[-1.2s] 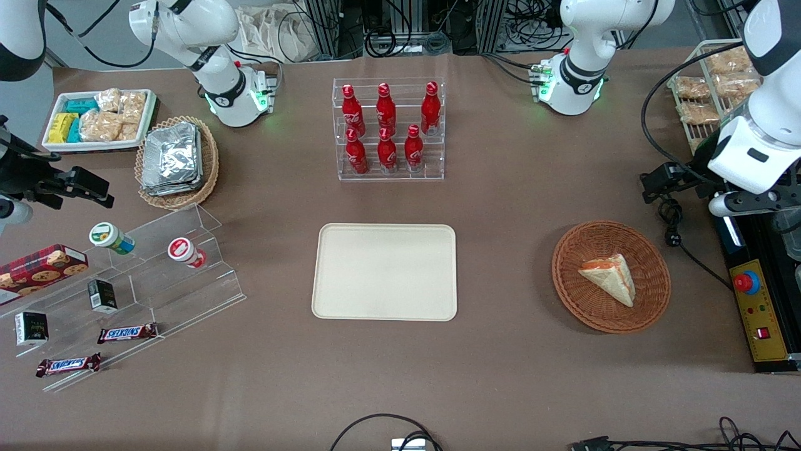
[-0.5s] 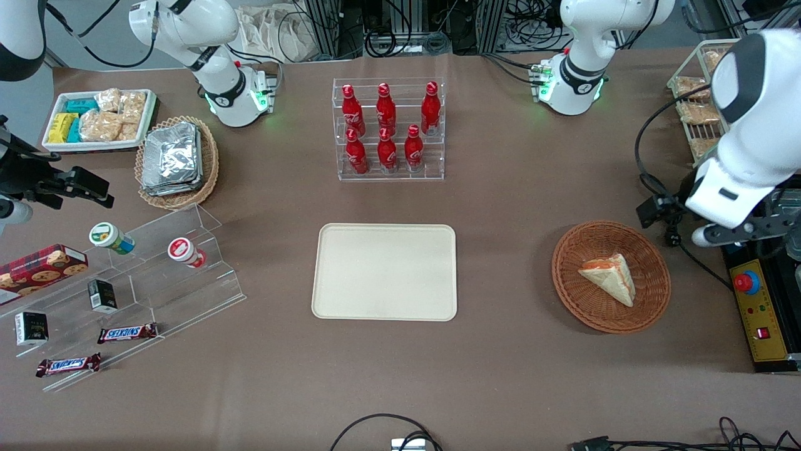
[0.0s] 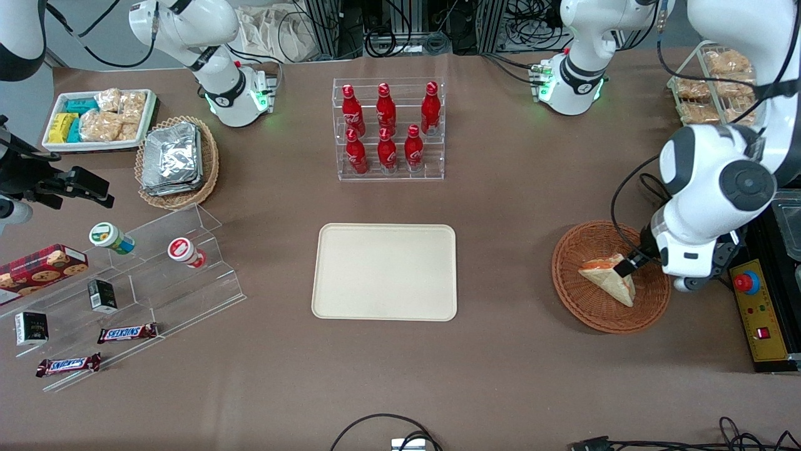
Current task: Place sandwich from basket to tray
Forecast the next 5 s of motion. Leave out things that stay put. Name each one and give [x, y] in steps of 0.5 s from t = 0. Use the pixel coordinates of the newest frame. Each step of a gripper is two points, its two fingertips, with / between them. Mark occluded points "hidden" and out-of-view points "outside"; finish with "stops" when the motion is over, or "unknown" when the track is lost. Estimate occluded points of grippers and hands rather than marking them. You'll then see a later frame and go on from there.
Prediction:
wrapped triangular sandwich: [609, 277] [609, 277] [623, 273] [639, 268] [605, 257] [517, 239] [471, 261] [441, 282] stops
gripper: [619, 271]/[646, 247] [606, 281]/[629, 258] [607, 279]/[621, 265] [627, 273]/[635, 268] [641, 236]/[650, 236] [525, 214]/[534, 215] [452, 252]/[460, 253] [442, 270]/[448, 272] [440, 271]/[452, 274] [429, 268]/[462, 275] [432, 274]/[467, 280]

